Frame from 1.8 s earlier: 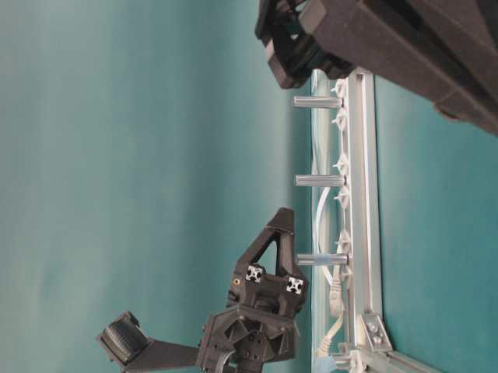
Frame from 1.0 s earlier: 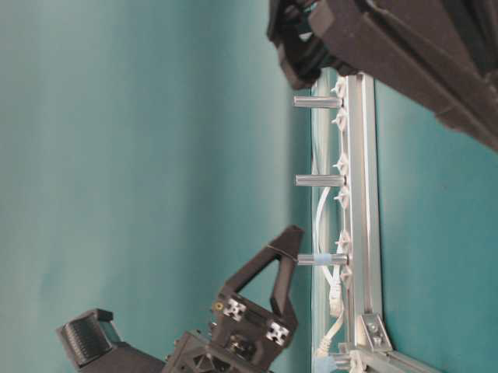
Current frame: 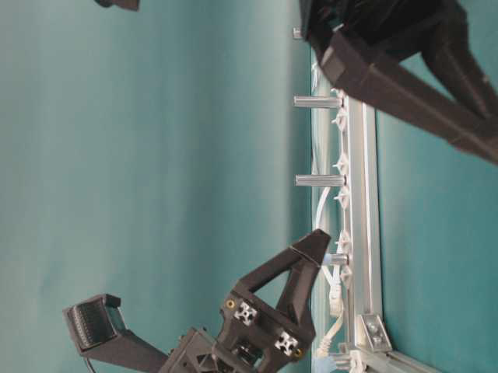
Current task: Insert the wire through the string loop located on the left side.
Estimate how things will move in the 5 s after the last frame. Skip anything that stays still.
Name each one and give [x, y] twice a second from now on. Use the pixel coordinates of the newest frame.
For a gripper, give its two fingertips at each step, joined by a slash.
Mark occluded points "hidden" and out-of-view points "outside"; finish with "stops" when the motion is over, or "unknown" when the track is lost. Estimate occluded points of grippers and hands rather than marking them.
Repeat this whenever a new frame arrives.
left gripper: [321, 230]/[324, 234] [342, 245]/[340, 246] [360, 259]/[354, 257] [366, 263]/[353, 263] [370, 267]/[346, 269] stops

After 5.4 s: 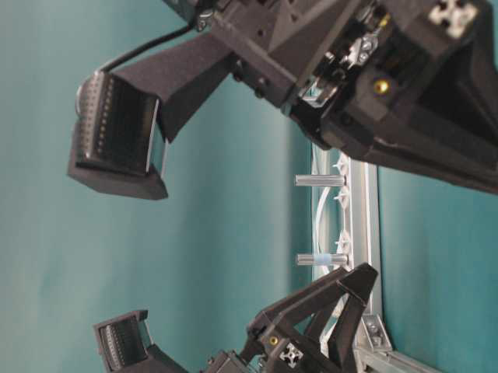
black USB cable: hidden [493, 93] [489, 136] [486, 152] [484, 154] [476, 174] [472, 207] [481, 224] [477, 235] [482, 245] [482, 245]
left gripper: [373, 267]/[345, 269] [373, 267]/[345, 269] [373, 267]/[345, 269] [371, 269]/[344, 271] [357, 295]/[332, 292] [342, 370]/[319, 352] outside outside outside outside outside
right gripper: [496, 198]/[496, 190] [496, 210]/[496, 203] [496, 214]/[496, 207] [496, 217]/[496, 209] [496, 218]/[496, 210] [489, 237]/[494, 229] [485, 297]/[492, 287] [496, 355]/[496, 348] [495, 371]/[496, 371] stops

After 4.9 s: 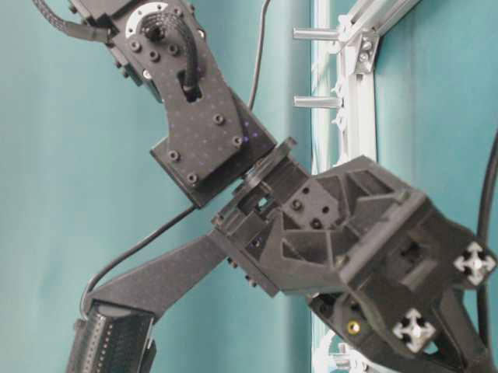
black USB cable: [482, 245] [482, 244] [480, 242] [479, 241] [479, 241] [480, 241] [484, 250] [487, 275] [489, 299] [492, 323] [492, 326]

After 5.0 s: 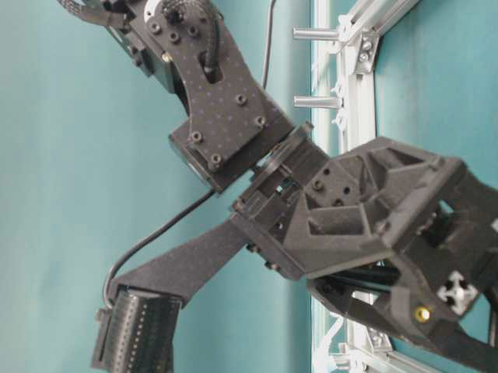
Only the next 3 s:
black USB cable: [493, 326] [478, 326] hidden hidden hidden hidden hidden

